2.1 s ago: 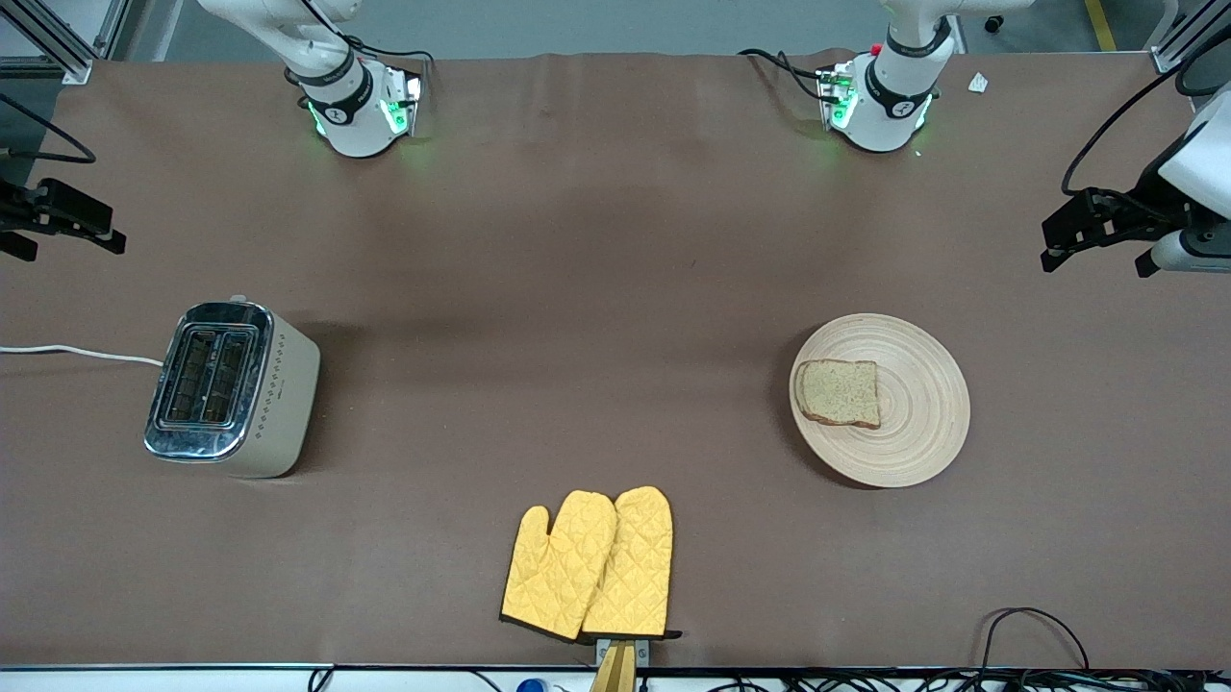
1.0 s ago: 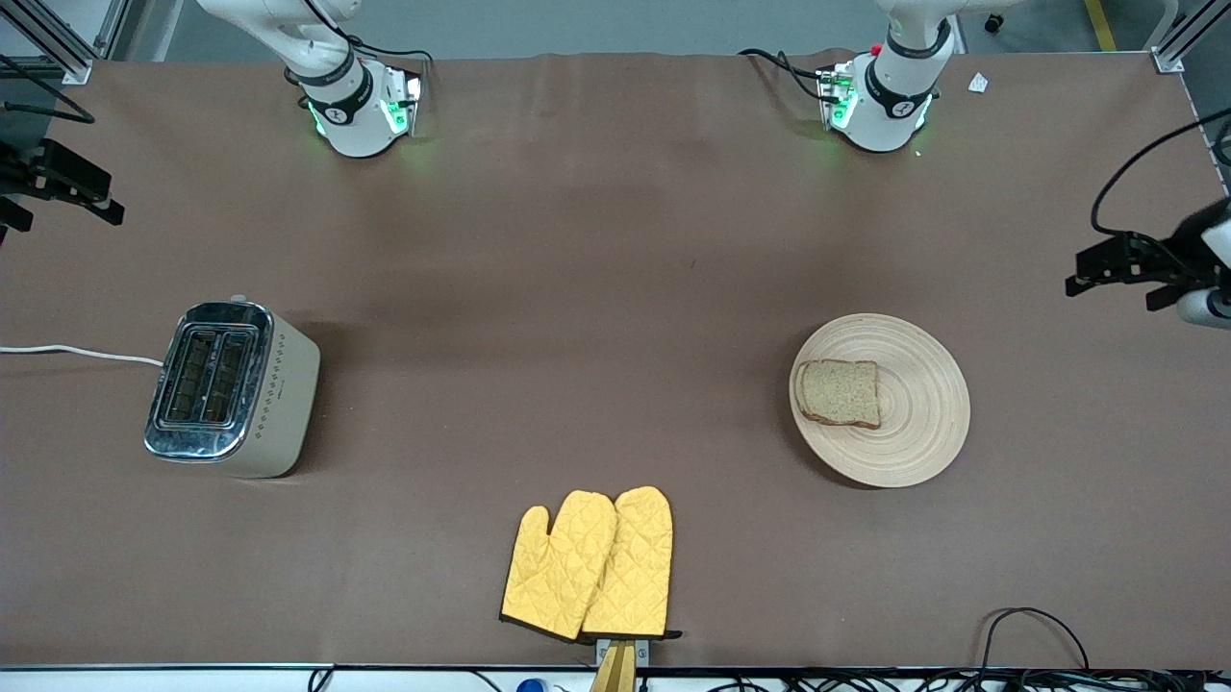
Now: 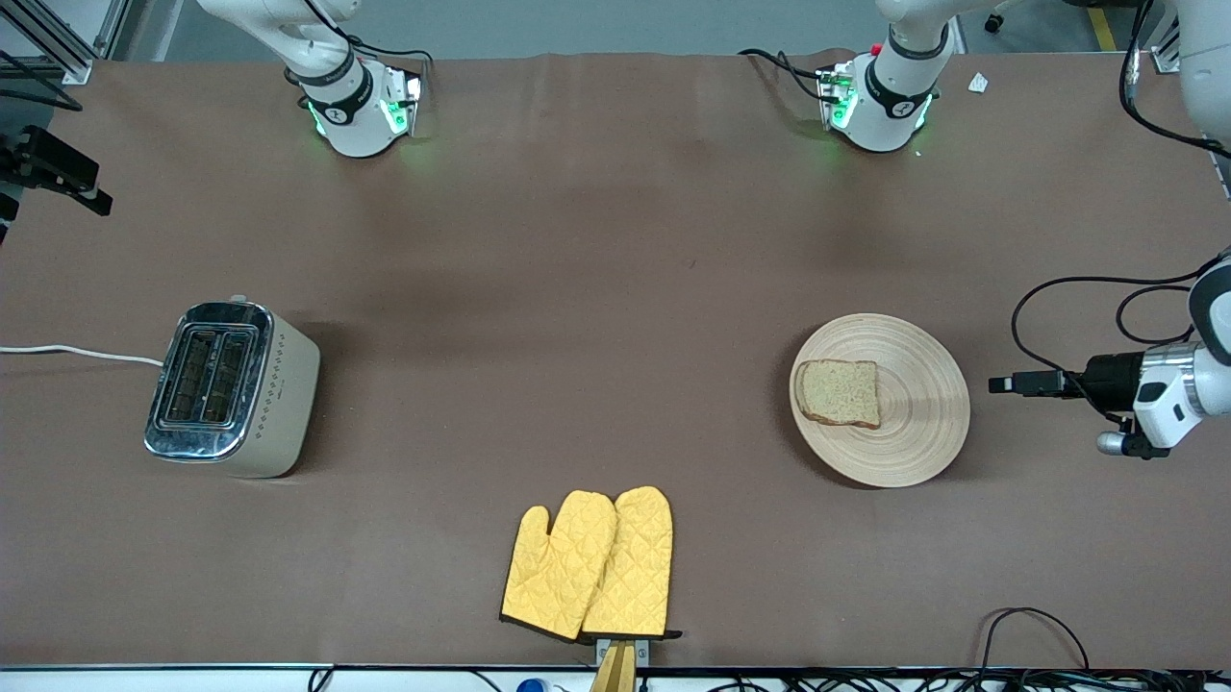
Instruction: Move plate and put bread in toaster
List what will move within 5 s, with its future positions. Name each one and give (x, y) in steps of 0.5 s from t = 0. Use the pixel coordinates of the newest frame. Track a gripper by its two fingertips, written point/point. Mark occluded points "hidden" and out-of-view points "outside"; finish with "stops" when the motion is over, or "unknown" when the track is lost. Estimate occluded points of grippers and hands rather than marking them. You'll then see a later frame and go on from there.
round wooden plate: (879, 400) (879, 400) (879, 400) (879, 400) (860, 401) (796, 413) (685, 433) (564, 424) (499, 395) (482, 387) (478, 382)
slice of bread: (839, 392) (839, 392) (839, 392) (839, 392) (820, 392) (755, 402) (643, 427) (523, 421) (461, 391) (446, 381) (444, 377)
robot's left gripper: (990, 387)/(1021, 390) (962, 402)/(985, 406) (938, 406)/(957, 412) (930, 406)/(938, 412) (925, 412)/(928, 415) (862, 425)/(864, 427) (750, 445)/(752, 447) (605, 416)/(609, 417) (558, 393)/(563, 394) (537, 384)/(541, 386) (531, 377)/(535, 379)

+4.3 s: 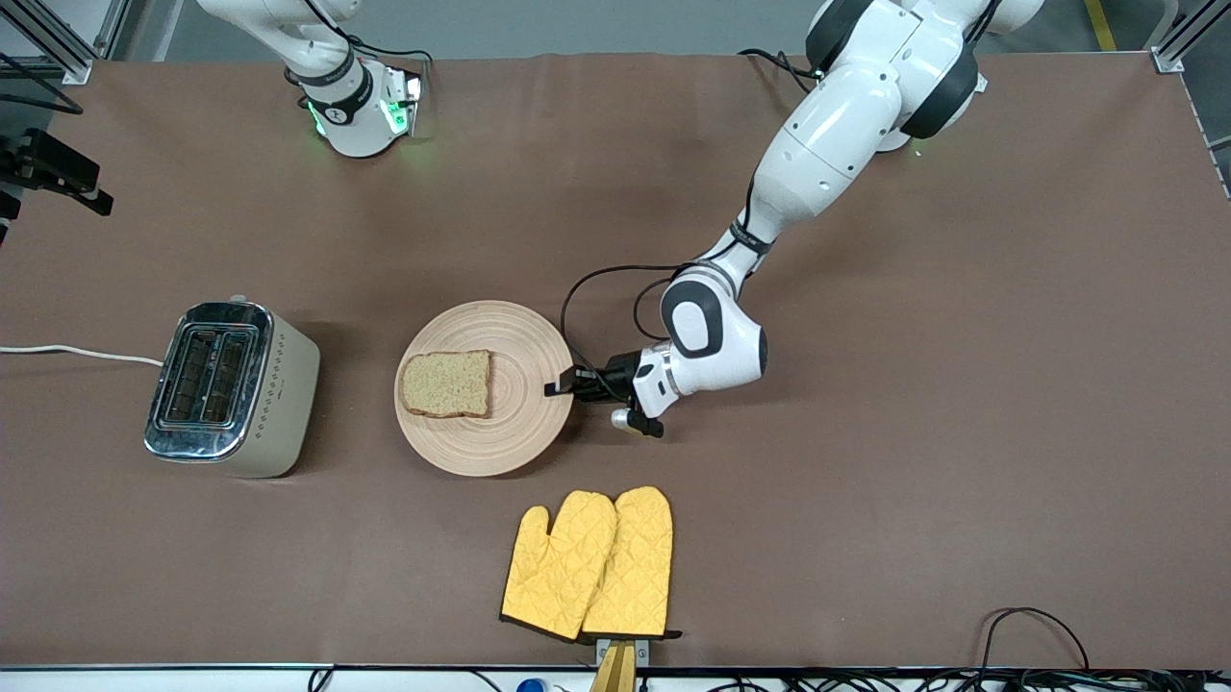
robot's left gripper: (543, 390)/(548, 392) (529, 377)/(533, 379) (531, 378)/(538, 381) (555, 401)/(585, 414) (652, 440)/(688, 454) (797, 423)/(845, 443) (909, 352)/(978, 368) (982, 287)/(1065, 299) (980, 289)/(1062, 299) (987, 289)/(1069, 297) (1006, 282)/(1090, 288)
robot's right gripper: (21, 211)/(108, 208) (27, 207)/(113, 203) (29, 206)/(114, 202) (36, 211)/(121, 207) (146, 264)/(223, 260) (284, 331)/(347, 332) (357, 376)/(411, 378) (375, 371)/(423, 373) (382, 373)/(421, 374) stops

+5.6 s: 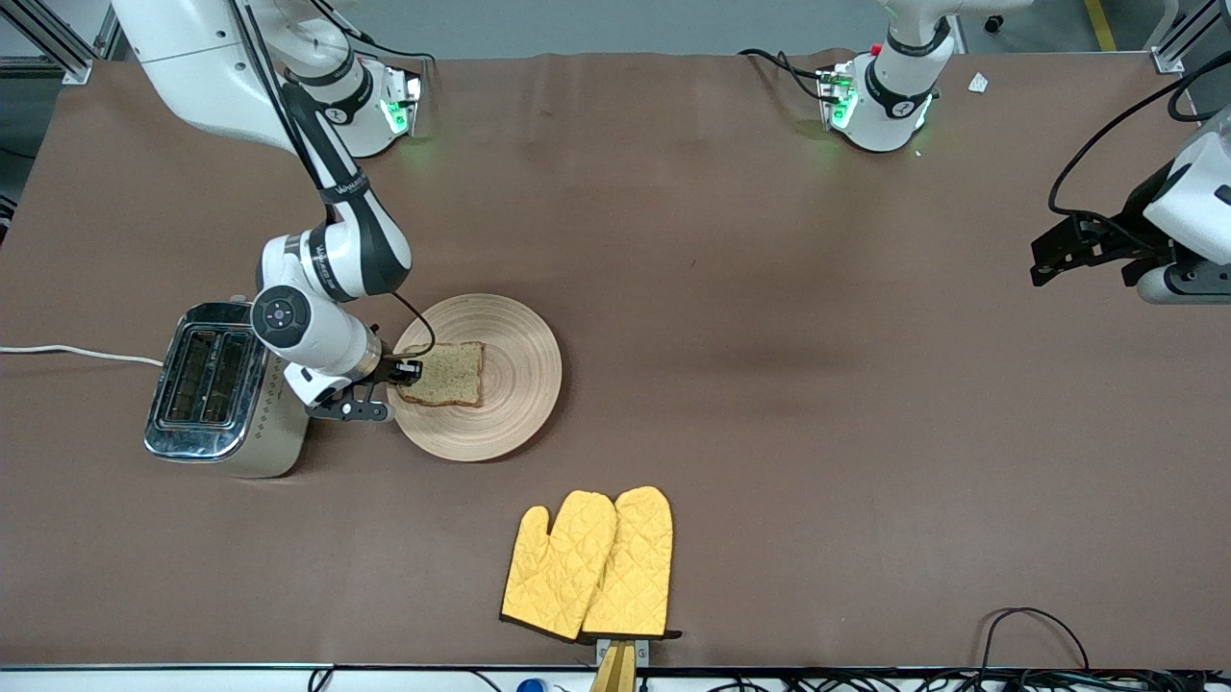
slice of bread: (440, 373) (440, 373) (424, 379) (375, 359) (315, 355) (228, 352) (179, 350) (170, 350) (173, 352) (182, 348) (187, 347)
robot's right gripper: (393, 380)/(407, 381) (399, 379)/(401, 379) (386, 372)/(387, 372) (333, 348)/(336, 348) (261, 335)/(264, 335) (174, 345)/(178, 346) (135, 352)/(138, 352) (135, 351)/(138, 351) (142, 356)/(144, 356) (153, 352)/(156, 352) (162, 350)/(165, 351)

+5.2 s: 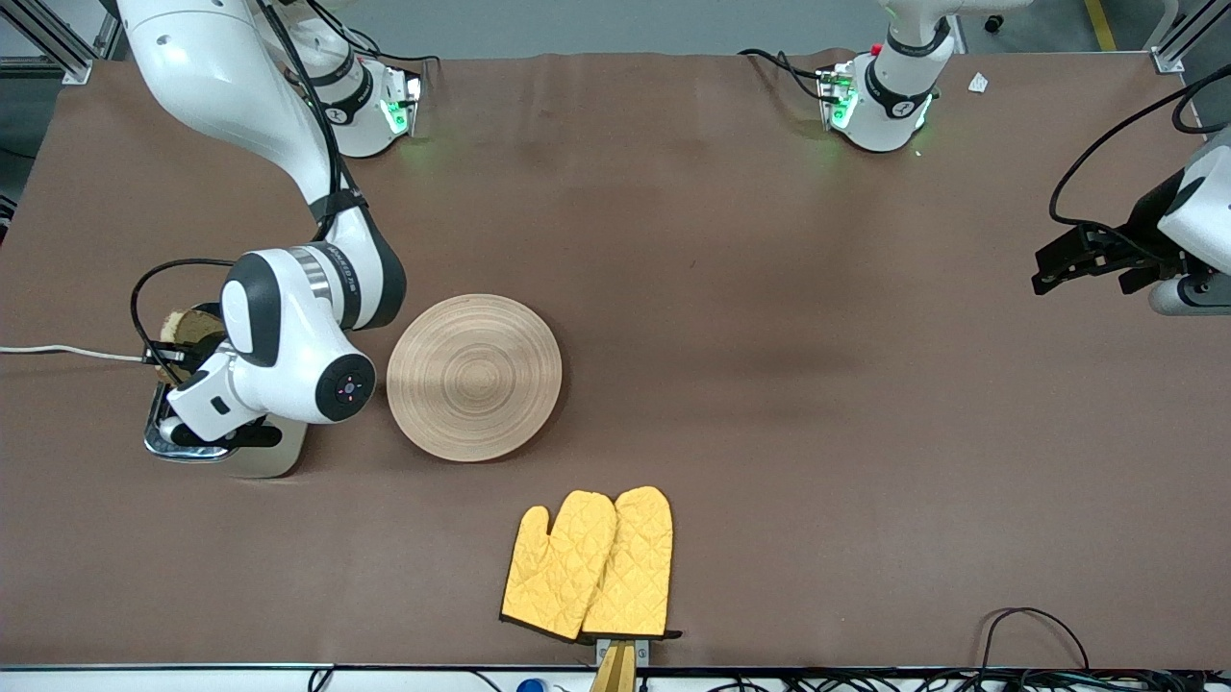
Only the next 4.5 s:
slice of bread: (188, 346) (189, 349) (190, 359) (192, 366) (194, 373) hidden hidden (215, 384) stops
robot's right gripper: (163, 350)/(166, 350) (164, 356)/(167, 356) (167, 373)/(170, 373) (163, 378)/(165, 378) (180, 386)/(183, 386) (173, 391)/(215, 395) (157, 358)/(241, 363) (116, 319)/(193, 330) (75, 268)/(151, 279) (59, 232)/(140, 239)

